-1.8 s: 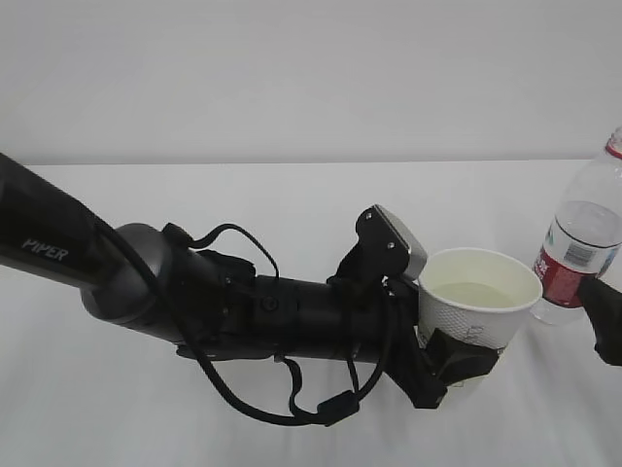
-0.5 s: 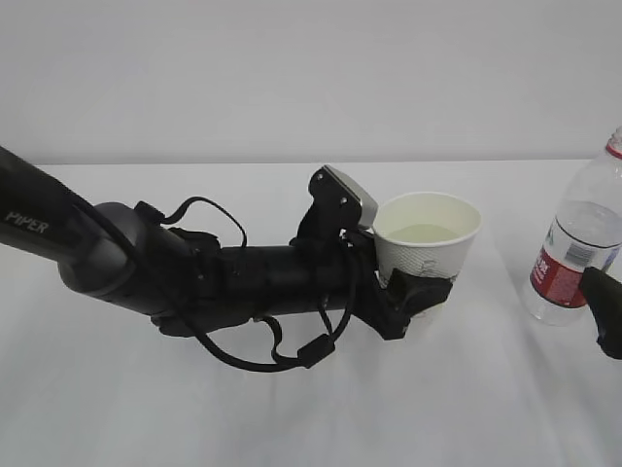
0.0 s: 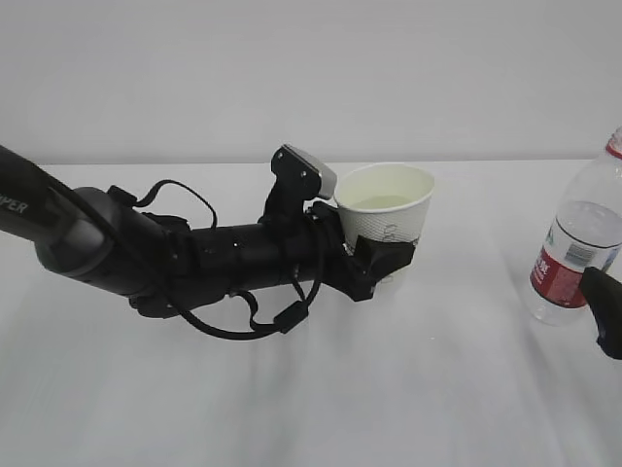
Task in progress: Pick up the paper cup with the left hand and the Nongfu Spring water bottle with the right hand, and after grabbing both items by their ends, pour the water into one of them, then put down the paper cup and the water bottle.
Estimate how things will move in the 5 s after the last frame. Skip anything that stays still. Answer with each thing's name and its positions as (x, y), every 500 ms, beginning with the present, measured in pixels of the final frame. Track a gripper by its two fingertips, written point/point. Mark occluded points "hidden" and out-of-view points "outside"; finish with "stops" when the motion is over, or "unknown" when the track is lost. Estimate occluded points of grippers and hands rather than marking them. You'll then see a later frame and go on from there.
white paper cup: (384, 220) (361, 205) (337, 194) (304, 200) (267, 199) (218, 204) (176, 208) (146, 206) (146, 213) (154, 221) (157, 224)
robot's left gripper: (373, 230)/(403, 250) (358, 211)/(387, 229) (331, 204)/(358, 223) (307, 205)/(334, 223) (264, 209)/(293, 224) (219, 212)/(251, 220) (166, 222)/(203, 224) (132, 221)/(171, 217) (135, 223)/(174, 220) (139, 236)/(177, 235) (150, 237)/(186, 238)

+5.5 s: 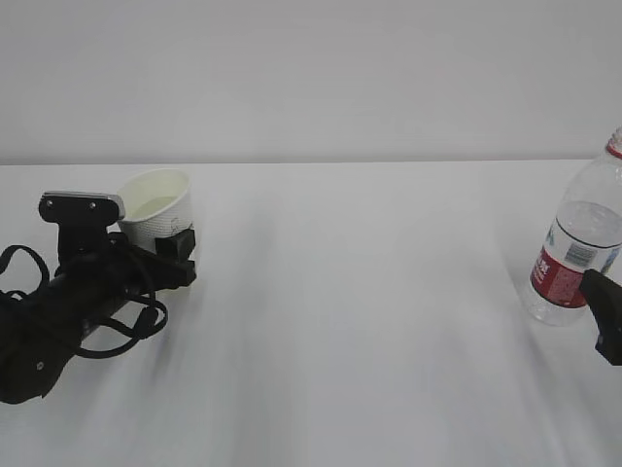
robot's left gripper: (150, 237)/(187, 238) (148, 237)/(189, 238) (147, 237)/(190, 238) (144, 237)/(193, 238) (142, 232)/(194, 233) (137, 232)/(190, 232) (129, 259)/(183, 261) (121, 280)/(174, 284) (123, 267)/(174, 271) (115, 259)/(166, 263) (107, 217)/(157, 220)
robot's right gripper: (590, 286)/outside (590, 286)/outside (590, 286)/outside (590, 286)/outside (590, 286)/outside (590, 286)/outside (590, 286)/outside (590, 286)/outside (591, 284)/outside (606, 267)/outside (611, 241)/outside

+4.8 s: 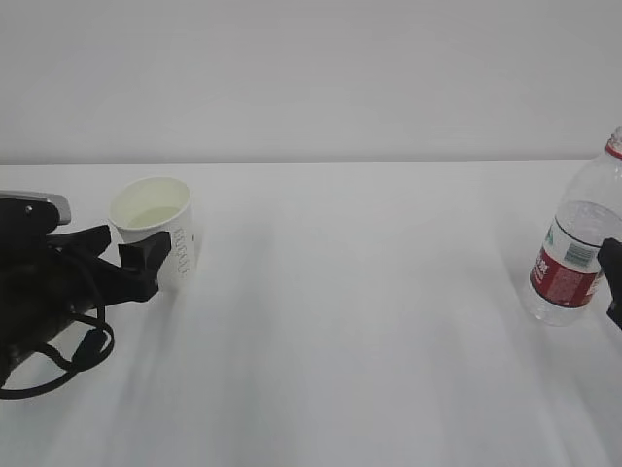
robot's left gripper: (112, 238)/(162, 241) (99, 196)/(150, 198) (82, 172)/(135, 173) (50, 144)/(106, 142) (22, 136)/(80, 132) outside/(2, 125) outside outside stops
robot's right gripper: (608, 257)/outside outside outside outside outside stops

